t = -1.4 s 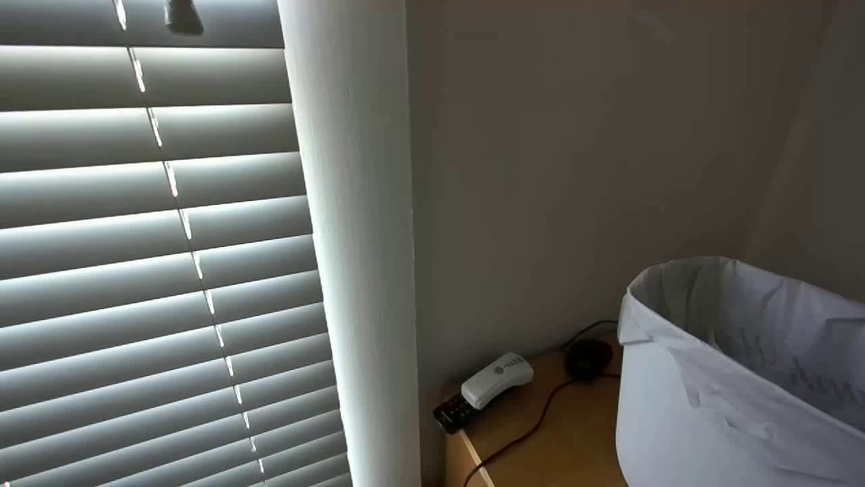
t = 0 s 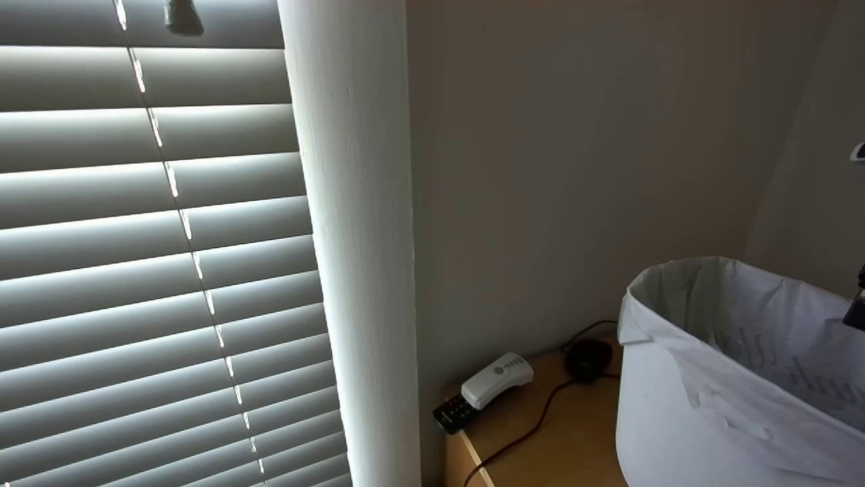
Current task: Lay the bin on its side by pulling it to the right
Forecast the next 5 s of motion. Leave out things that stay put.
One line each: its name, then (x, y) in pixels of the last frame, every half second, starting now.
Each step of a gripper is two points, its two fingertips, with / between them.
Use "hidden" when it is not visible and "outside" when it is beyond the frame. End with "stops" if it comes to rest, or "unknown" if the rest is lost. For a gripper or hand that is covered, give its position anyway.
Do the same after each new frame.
black robot gripper: (852, 325)/(864, 338) (853, 346)/(864, 360) outside outside outside (827, 396)/(848, 410) (825, 401)/(845, 414) (820, 404)/(838, 419) (803, 409)/(820, 424) (786, 413)/(801, 428) (777, 414)/(790, 429)

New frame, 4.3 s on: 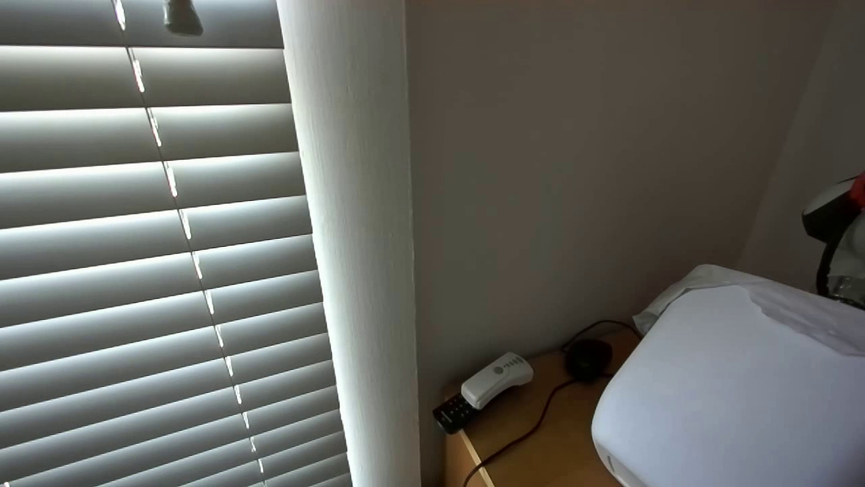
black robot gripper: (791, 413)/(807, 427) (781, 414)/(795, 428) (771, 415)/(784, 429) (766, 415)/(777, 429) (770, 413)/(781, 427) (775, 405)/(792, 424) (784, 387)/(815, 418) (794, 350)/(844, 388) (819, 328)/(862, 364) (843, 318)/(864, 353) outside

